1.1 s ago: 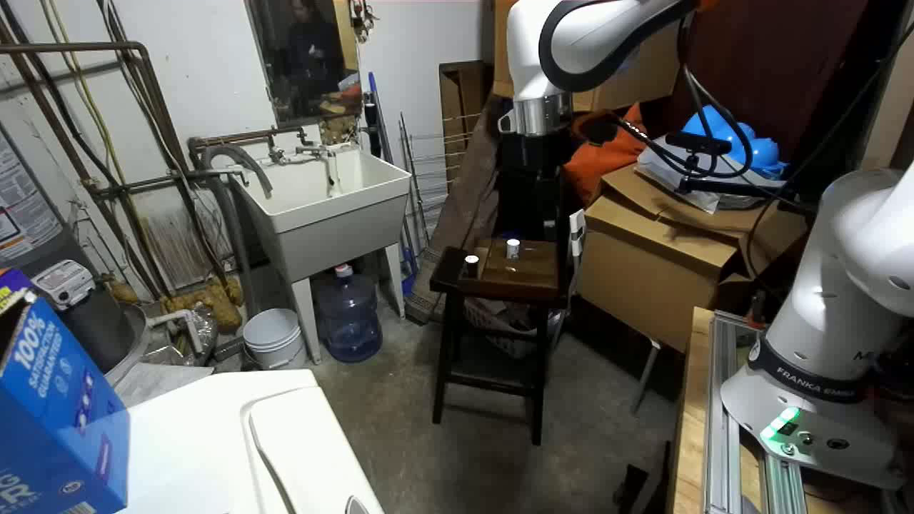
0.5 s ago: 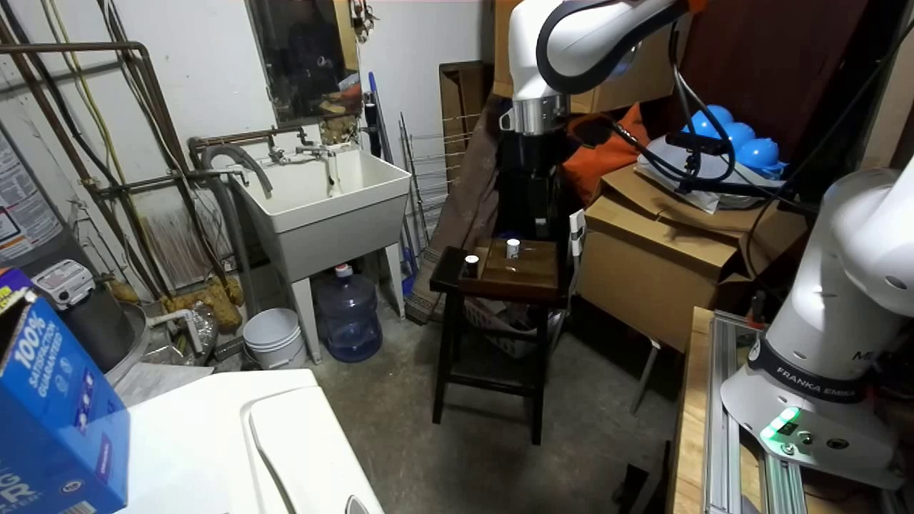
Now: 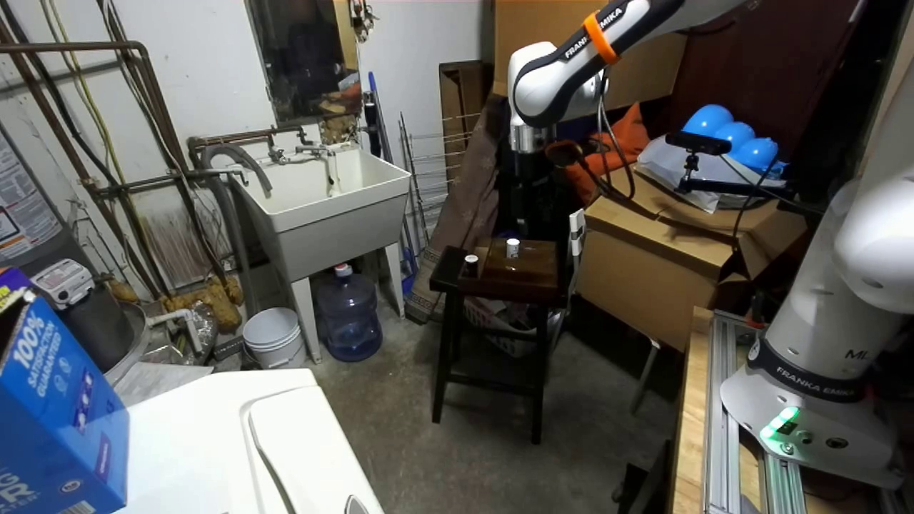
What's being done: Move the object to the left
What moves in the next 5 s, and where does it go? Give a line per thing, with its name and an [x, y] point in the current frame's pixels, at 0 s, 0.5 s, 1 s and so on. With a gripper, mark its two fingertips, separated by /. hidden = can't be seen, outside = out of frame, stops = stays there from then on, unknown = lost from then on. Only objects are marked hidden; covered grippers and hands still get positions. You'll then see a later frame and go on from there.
gripper: [546, 220]/[527, 233] [548, 207]/[527, 221] [538, 205]/[516, 217] [546, 212]/[521, 219] [550, 217]/[526, 224] [545, 218]/[520, 224] [538, 229]/[513, 233] [539, 235]/[514, 238] [535, 236]/[510, 237] [528, 239]/[503, 240] [526, 243]/[501, 244]

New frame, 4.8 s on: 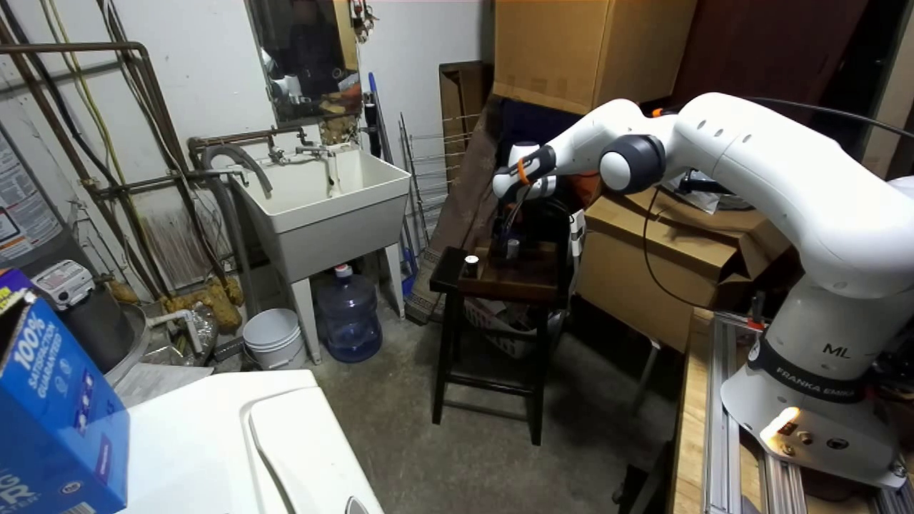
small white bottle: [513, 248] [511, 247] [509, 245] [503, 238] [493, 232] [488, 231] [488, 238] [486, 244] [484, 248] stops
gripper: [526, 242]/[501, 243] [525, 247]/[503, 248] [519, 248]/[507, 248] [513, 229]/[501, 229] [501, 220]/[489, 219] [500, 222]/[488, 221] [498, 228]/[486, 226] [495, 234]/[483, 232] [492, 236]/[481, 233] [492, 242]/[480, 239] [493, 245]/[478, 242]

